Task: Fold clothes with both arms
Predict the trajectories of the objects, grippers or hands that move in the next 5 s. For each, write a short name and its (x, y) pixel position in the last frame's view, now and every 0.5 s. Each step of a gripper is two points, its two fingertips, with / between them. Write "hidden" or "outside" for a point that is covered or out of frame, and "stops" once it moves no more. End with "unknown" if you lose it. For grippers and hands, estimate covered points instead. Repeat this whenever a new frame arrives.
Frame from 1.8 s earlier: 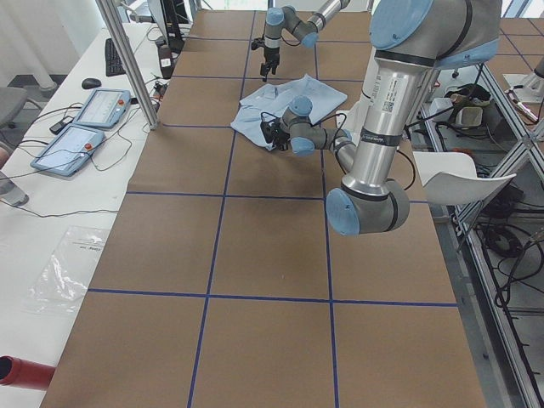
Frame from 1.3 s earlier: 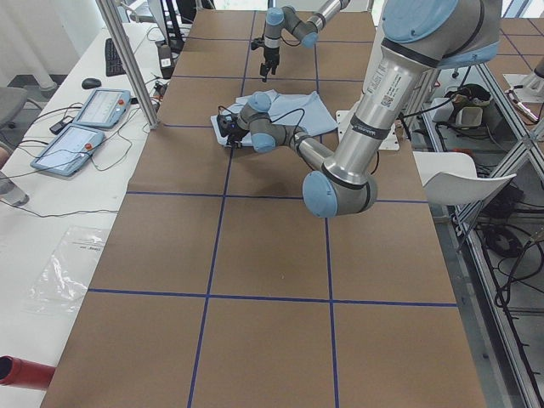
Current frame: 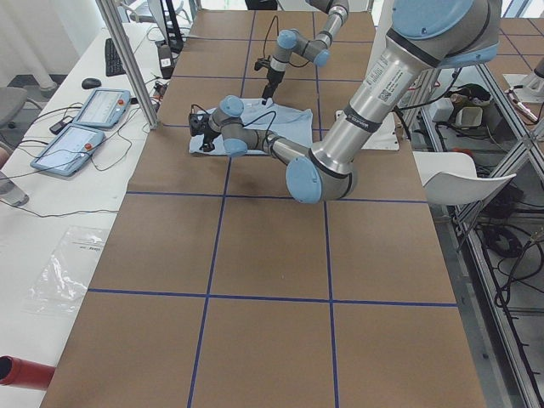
robot's left gripper: (203, 150)/(201, 136) (207, 156)/(207, 142) (208, 159)/(207, 145) (208, 160)/(207, 145) (208, 160)/(207, 145) (208, 159)/(207, 145) stops
robot's right gripper: (266, 106)/(271, 99) (279, 113)/(276, 102) (294, 114)/(286, 104) (305, 116)/(296, 106) (305, 115)/(296, 105) (303, 108)/(294, 98) (309, 89)/(300, 79) (293, 102)/(285, 91) (284, 110)/(277, 99) (286, 116)/(279, 104) (290, 116)/(282, 105)

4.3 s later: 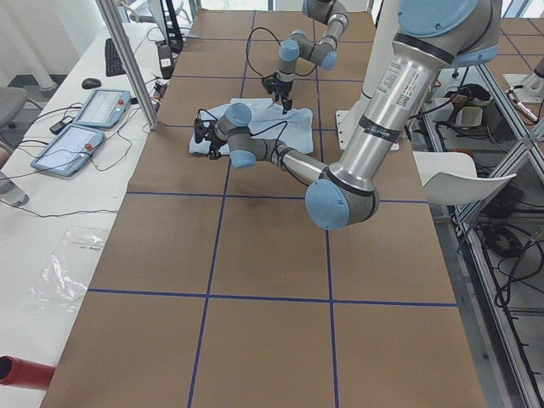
robot's right gripper: (285, 114)/(277, 102) (289, 117)/(281, 105) (290, 115)/(282, 103) (291, 109)/(283, 97) (289, 97)/(281, 85) (277, 103)/(269, 91) (268, 114)/(260, 101) (268, 117)/(260, 104) (270, 117)/(263, 103) (268, 108)/(260, 94) (270, 88)/(261, 76)

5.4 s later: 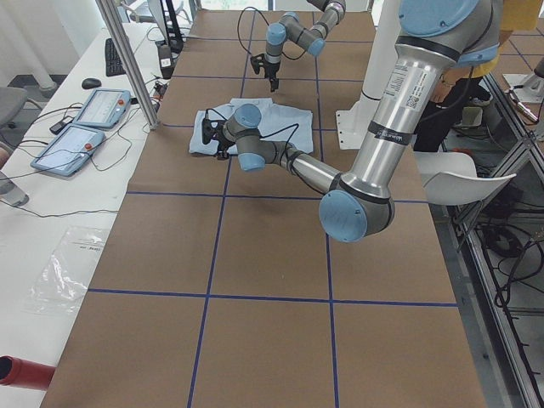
robot's left gripper: (216, 156)/(215, 140) (216, 156)/(215, 141) (216, 159)/(216, 143) (216, 159)/(215, 144) (216, 159)/(216, 144) (216, 159)/(216, 144) (216, 160)/(215, 144) (215, 159)/(215, 143) (217, 157)/(216, 141) (240, 158)/(236, 142) (284, 149)/(277, 136)
robot's right gripper: (273, 92)/(268, 80) (288, 112)/(294, 103) (294, 117)/(306, 112) (296, 117)/(310, 113) (300, 116)/(314, 113) (304, 118)/(316, 114) (306, 118)/(314, 116) (305, 116)/(311, 115) stops

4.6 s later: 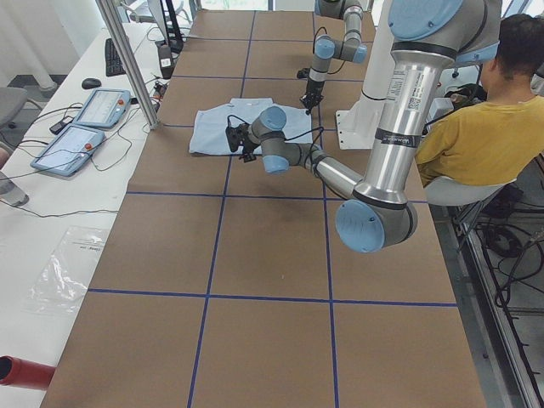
light blue shirt: (252, 128) (252, 128) (252, 128) (252, 128) (252, 128) (252, 128) (252, 128) (250, 127) (246, 126) (240, 126) (235, 127)
robot's left gripper: (247, 156)/(243, 141) (291, 149)/(284, 136) (307, 152)/(300, 140) (308, 154)/(301, 143) (311, 155)/(305, 146) (310, 151)/(310, 150) (311, 141)/(311, 141) (314, 118)/(314, 118) (286, 108)/(286, 108) (247, 119)/(247, 119) (218, 135)/(218, 135)
robot's right gripper: (308, 114)/(308, 114) (308, 115)/(308, 115) (309, 115)/(309, 115) (309, 115)/(309, 115) (309, 115)/(310, 115) (310, 115)/(310, 115) (312, 113)/(312, 113) (308, 96)/(308, 96) (283, 88)/(283, 88) (250, 96)/(250, 96) (221, 106)/(221, 106)

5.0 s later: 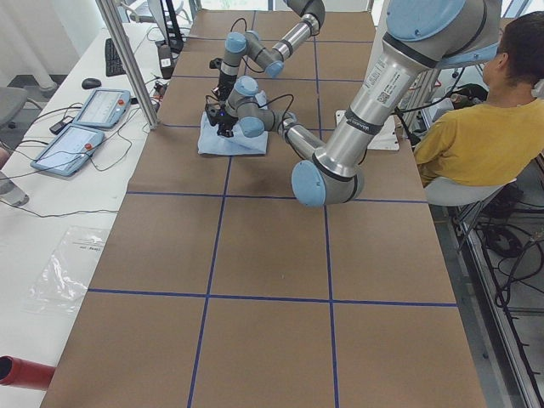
robot's left gripper: (218, 135)/(217, 135) (209, 140)/(209, 140) (207, 142)/(207, 142) (203, 147)/(201, 138) (198, 154)/(198, 144) (196, 177)/(200, 166) (188, 215)/(198, 202) (206, 246)/(223, 225) (220, 246)/(236, 224) (238, 243)/(253, 220) (245, 245)/(259, 222)
robot's right gripper: (221, 106)/(221, 106) (214, 108)/(214, 108) (213, 110)/(213, 109) (206, 107)/(215, 104) (204, 89)/(215, 82) (217, 58)/(220, 51) (231, 27)/(231, 20) (243, 24)/(241, 18) stops

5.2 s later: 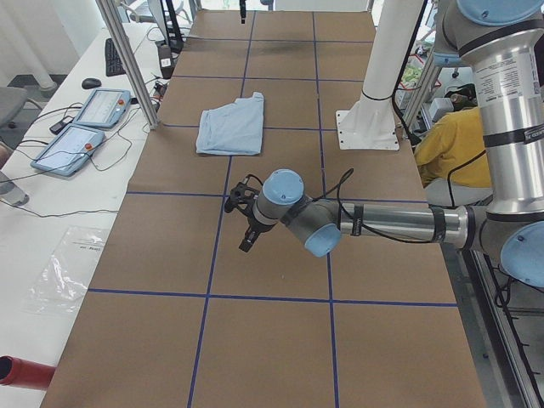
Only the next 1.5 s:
robot's left gripper: (243, 245)/(257, 222) (240, 252)/(252, 227) (233, 265)/(246, 240) (227, 283)/(239, 256)
robot's right gripper: (245, 25)/(244, 17) (247, 23)/(247, 16) (246, 14)/(247, 6) (250, 13)/(251, 5)

